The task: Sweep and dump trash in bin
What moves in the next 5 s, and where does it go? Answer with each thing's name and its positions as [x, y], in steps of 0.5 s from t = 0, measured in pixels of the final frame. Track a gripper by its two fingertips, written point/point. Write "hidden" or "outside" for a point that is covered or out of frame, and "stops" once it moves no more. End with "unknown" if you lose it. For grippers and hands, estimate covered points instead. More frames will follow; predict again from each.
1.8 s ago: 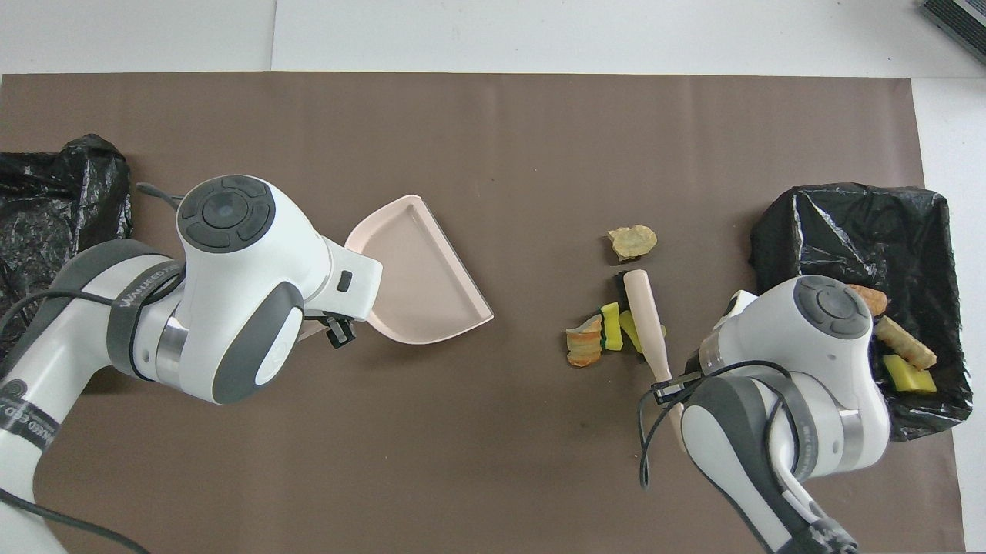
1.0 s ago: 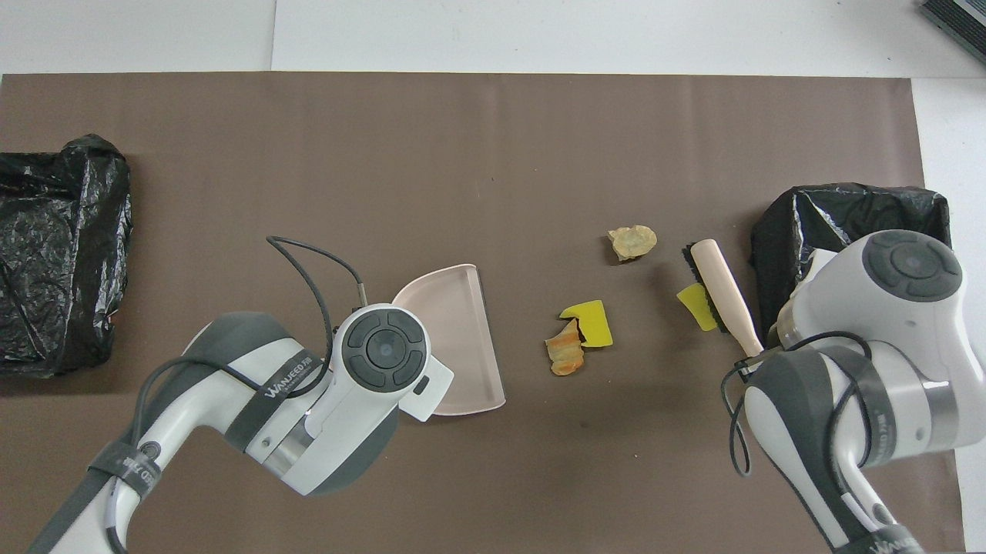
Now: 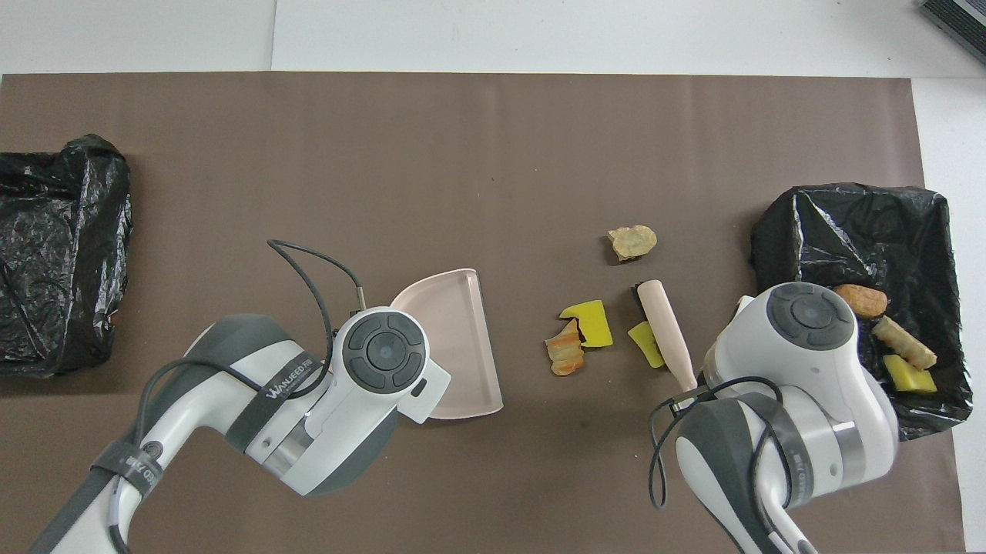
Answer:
pink dustpan: [437, 348] [437, 348] [435, 349] [431, 349] [428, 348] [428, 348] [428, 348] [428, 348] [424, 343] stops
beige hand brush: [672, 349] [616, 364] [565, 354] [677, 299] [707, 256] [674, 278] [559, 347] [495, 378] [551, 313] [505, 342] [484, 363]
yellow sponge piece: [589, 322] [559, 319] [483, 315] [479, 314] [478, 312] [478, 312] [478, 312] [430, 318] [425, 314] [408, 313] [394, 319]
yellow sponge piece: [649, 343] [595, 348] [514, 353] [518, 354] [518, 354] [518, 354] [518, 354] [457, 371] [459, 365] [450, 359] [447, 359]
orange striped bread piece: [565, 349] [542, 352] [463, 378] [459, 377] [456, 376] [456, 376] [456, 376] [427, 382] [430, 376] [418, 369] [414, 368]
pale bread piece: [632, 242] [632, 242] [632, 242] [632, 242] [632, 242] [619, 248] [511, 286] [476, 285] [475, 283] [453, 292] [427, 305]
robot's left gripper: [367, 371]/[364, 351] [366, 372]/[363, 352] [364, 373]/[361, 353] [359, 373]/[355, 352] [357, 371]/[352, 351] [357, 371]/[353, 351] [357, 371]/[353, 351] [357, 372]/[352, 352] [355, 372]/[349, 353] [347, 369]/[341, 350] [347, 369]/[341, 350]
robot's right gripper: [660, 412]/[646, 416] [554, 442]/[541, 444] [572, 415]/[560, 413] [710, 350]/[695, 354] [742, 300]/[728, 307] [653, 361]/[639, 367] [548, 420]/[534, 424] [523, 428]/[508, 431] [589, 364]/[575, 371] [520, 409]/[505, 414] [527, 417]/[511, 420]

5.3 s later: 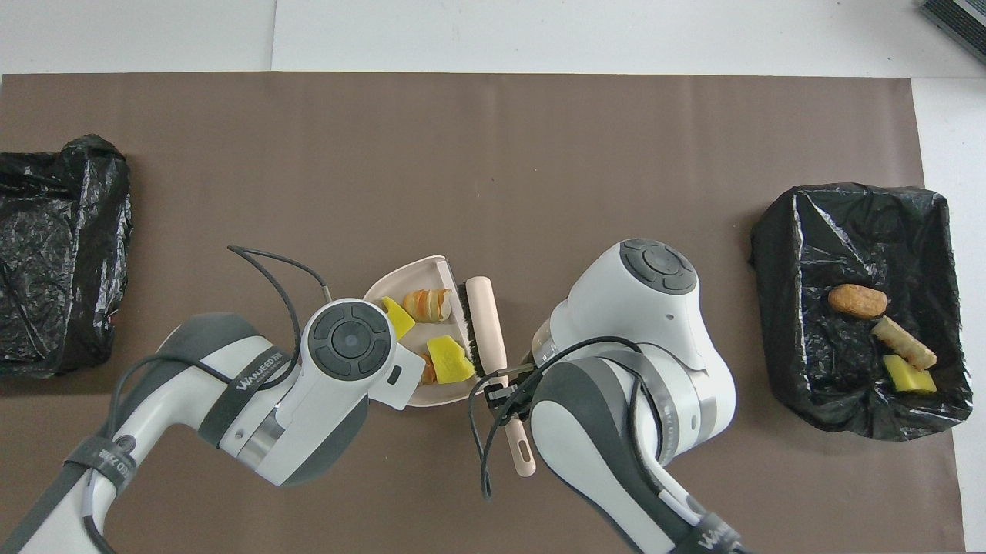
pink dustpan: [417, 339] [346, 297] [142, 236] [23, 210] [0, 217] hidden hidden hidden [159, 205] [220, 207] [366, 221]
beige hand brush: [491, 362] [551, 425] [542, 450] [525, 457] stops
yellow sponge piece: [394, 319] [324, 278] [121, 215] hidden hidden hidden [0, 242] [0, 240] hidden hidden [0, 240]
yellow sponge piece: [450, 359] [382, 326] [185, 276] [35, 257] hidden [5, 281] [15, 279] [12, 276] [11, 275] hidden [11, 275]
orange striped bread piece: [414, 368] [336, 330] [129, 275] hidden hidden hidden hidden hidden hidden hidden hidden
pale bread piece: [427, 305] [372, 264] [180, 202] [34, 180] hidden hidden [40, 222] [34, 228] hidden hidden [34, 226]
robot's left gripper: [345, 364]/[340, 344] [229, 301]/[227, 278] [9, 244]/[9, 217] outside outside outside outside outside [24, 213]/[23, 187] [253, 257]/[240, 238] [403, 293]/[383, 284]
robot's right gripper: [569, 445]/[551, 444] [568, 505]/[550, 505] [546, 514]/[529, 513] [530, 523]/[514, 523] [534, 520]/[514, 520] [557, 454]/[495, 451] [601, 378]/[537, 375] [610, 356]/[545, 351] [674, 310]/[605, 309] [843, 272]/[762, 269] [974, 306]/[886, 295]

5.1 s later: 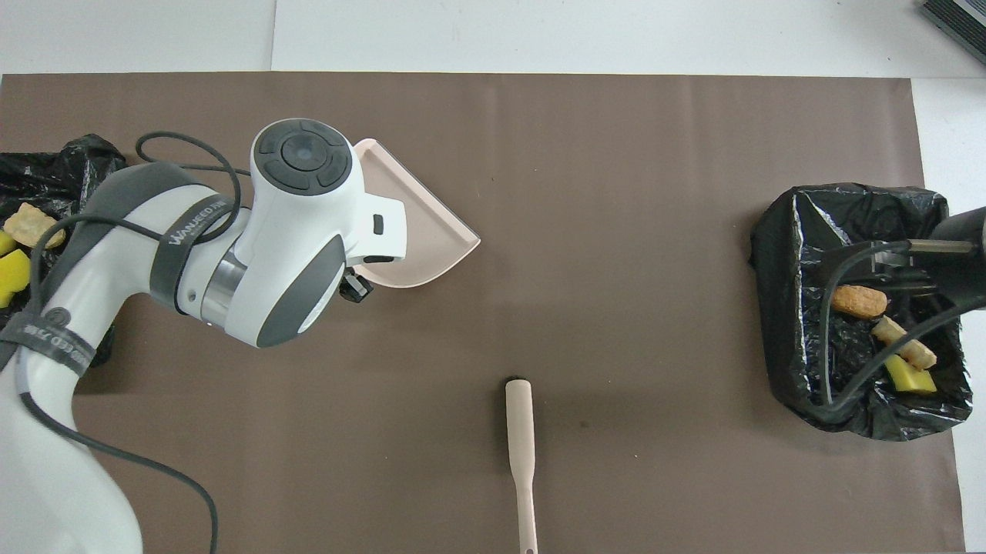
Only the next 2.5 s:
pink dustpan: [391, 223] [484, 212] [513, 211] stops
robot's left gripper: [418, 292]/[398, 284] [508, 278]/[488, 274] [521, 273]/[501, 272] [520, 253]/[463, 254] [344, 244]/[273, 237] [192, 288]/[102, 271]
robot's right gripper: [978, 309]/[890, 298] [966, 309]/[878, 302] [955, 308]/[868, 304] stops

